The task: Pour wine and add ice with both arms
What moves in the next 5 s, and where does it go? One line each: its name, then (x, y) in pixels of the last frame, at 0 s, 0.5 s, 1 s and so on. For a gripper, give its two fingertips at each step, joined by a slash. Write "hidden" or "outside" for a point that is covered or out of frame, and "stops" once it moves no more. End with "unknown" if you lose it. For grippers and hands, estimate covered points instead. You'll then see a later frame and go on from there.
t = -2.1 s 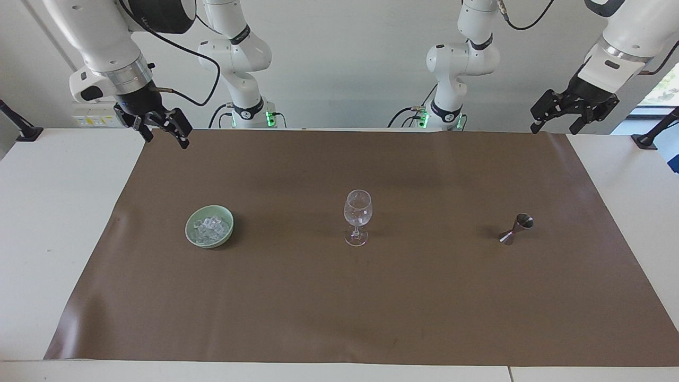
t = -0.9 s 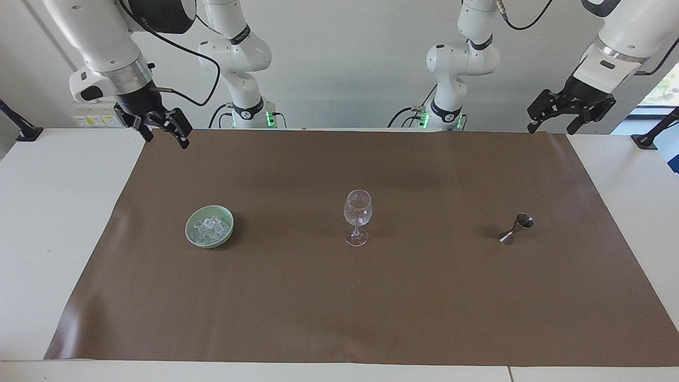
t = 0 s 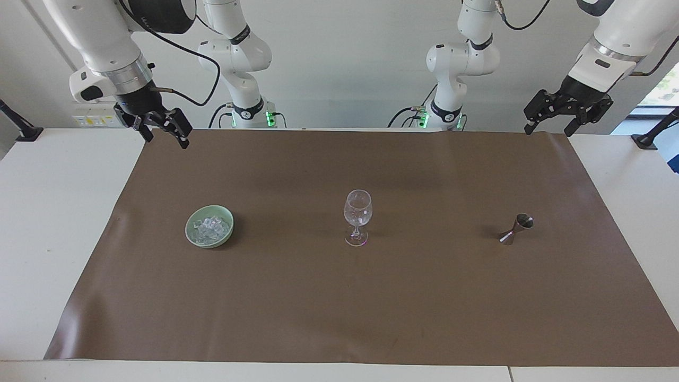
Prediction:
robot's left gripper: (528, 132)/(566, 133) (524, 133)/(562, 135) (525, 134)/(563, 136) (532, 135)/(570, 136) (544, 163)/(576, 162) (553, 190)/(575, 185) (555, 210)/(561, 194) (569, 221)/(560, 199) (573, 227)/(556, 202) (579, 231)/(557, 205) (556, 241)/(537, 214)

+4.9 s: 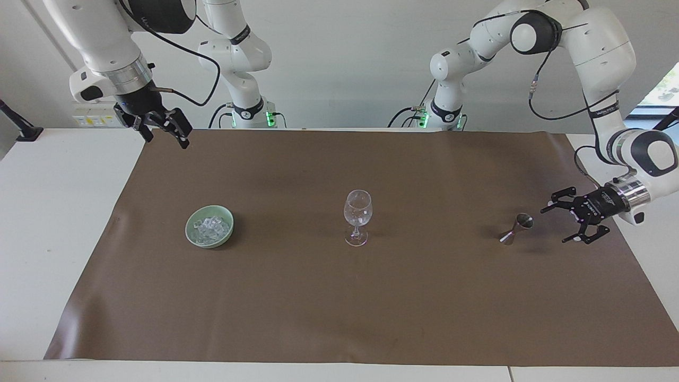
robot's left gripper: (561, 241)/(541, 214) (544, 241)/(527, 215) (530, 242)/(514, 217) (525, 242)/(508, 217) (521, 245)/(504, 221) (522, 244)/(504, 220) (523, 243)/(506, 221) (516, 236)/(512, 231) (516, 236)/(512, 231) (516, 233)/(511, 227) (515, 228)/(511, 222)

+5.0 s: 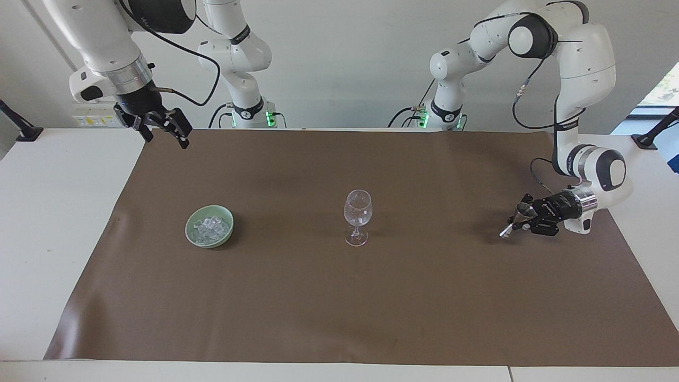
metal jigger: (516, 220) (503, 214) (491, 210) (480, 209) (464, 208) (416, 197) (380, 191) (374, 192) stops
robot's left gripper: (516, 228)/(511, 223) (503, 222)/(499, 216) (488, 217)/(485, 211) (469, 216)/(466, 209) (455, 213)/(452, 207) (413, 204)/(410, 198) (379, 200)/(377, 195) (370, 199)/(368, 195) (376, 203)/(375, 199) stops

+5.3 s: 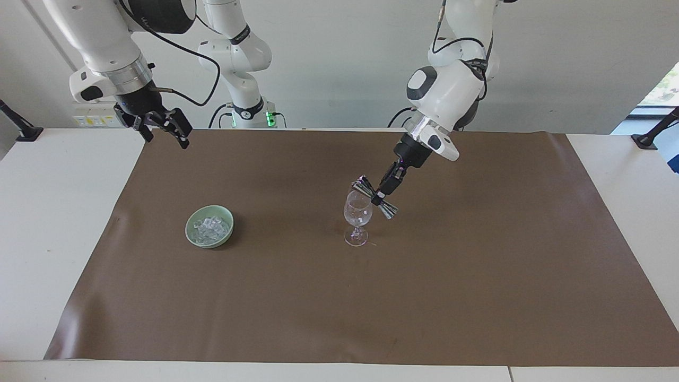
metal jigger: (375, 197) (381, 200) (384, 201) (385, 202) (386, 202) (385, 203) (384, 203) (387, 204) (406, 207) (438, 211) (465, 215)
robot's left gripper: (375, 204)/(376, 202) (382, 207)/(383, 205) (384, 208)/(385, 206) (384, 208)/(386, 207) (386, 209)/(388, 207) (384, 209)/(388, 208) (383, 208)/(387, 208) (391, 211)/(394, 210) (403, 215)/(403, 211) (440, 220)/(437, 215) (479, 226)/(475, 220)
robot's right gripper: (151, 140)/(185, 146) (151, 140)/(185, 146) (151, 140)/(185, 146) (151, 140)/(185, 146) (151, 140)/(185, 146) (151, 140)/(185, 146) (150, 139)/(184, 146) (152, 140)/(186, 146) (158, 155)/(192, 160) (172, 190)/(207, 189) (182, 213)/(215, 206)

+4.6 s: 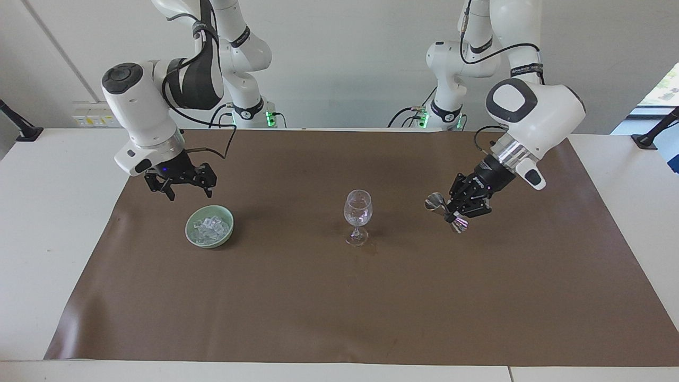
metal jigger: (446, 211) (470, 216) (499, 228) (511, 231) (529, 237) (534, 236) (528, 236) (521, 236) stops
clear ice cube: (209, 223) (209, 223) (209, 223) (209, 223) (209, 223) (209, 224) (207, 222) (204, 210) (222, 203) (286, 194) (326, 192)
robot's left gripper: (447, 221)/(444, 216) (485, 227)/(481, 221) (499, 236)/(494, 230) (519, 243)/(514, 237) (531, 247)/(526, 240) (532, 245)/(527, 239) (526, 245)/(521, 239) (520, 245)/(516, 239) (518, 244)/(514, 237) (530, 250)/(515, 229) (551, 249)/(530, 224)
robot's right gripper: (174, 197)/(208, 195) (185, 216)/(217, 209) (190, 224)/(221, 217) (197, 227)/(220, 221) (201, 227)/(216, 223) (204, 226)/(214, 224) (202, 223)/(210, 221) (196, 212)/(205, 211) (233, 202)/(242, 202) (287, 193)/(296, 193) (330, 192)/(338, 192)

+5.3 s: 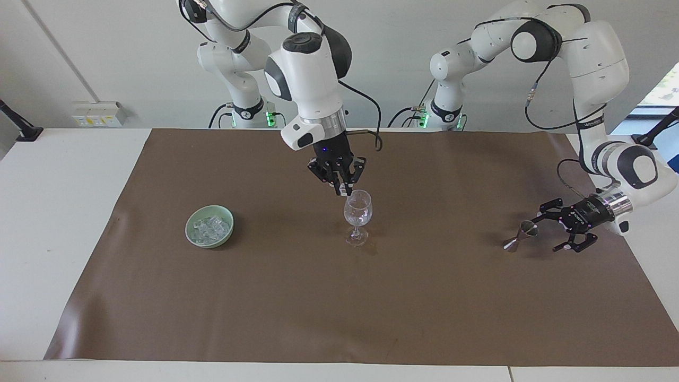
clear ice cube: (344, 192) (357, 195) (358, 196) (360, 197) (361, 205) (359, 216) stops
robot's left gripper: (558, 249)/(536, 224) (579, 241)/(556, 216) (587, 236)/(564, 213) (582, 224)/(568, 204) (581, 204)/(579, 189) (577, 182)/(591, 174) (564, 151)/(597, 149) (536, 130)/(572, 132) (526, 120)/(563, 122) (531, 114)/(568, 115) (540, 119)/(576, 117)
robot's right gripper: (346, 196)/(355, 197) (354, 197)/(362, 198) (354, 199)/(363, 200) (356, 201)/(364, 201) (351, 200)/(369, 201) (347, 194)/(381, 195) (300, 196)/(337, 199) (223, 178)/(262, 185) (161, 146)/(200, 153) (141, 147)/(178, 155) (152, 143)/(188, 146)

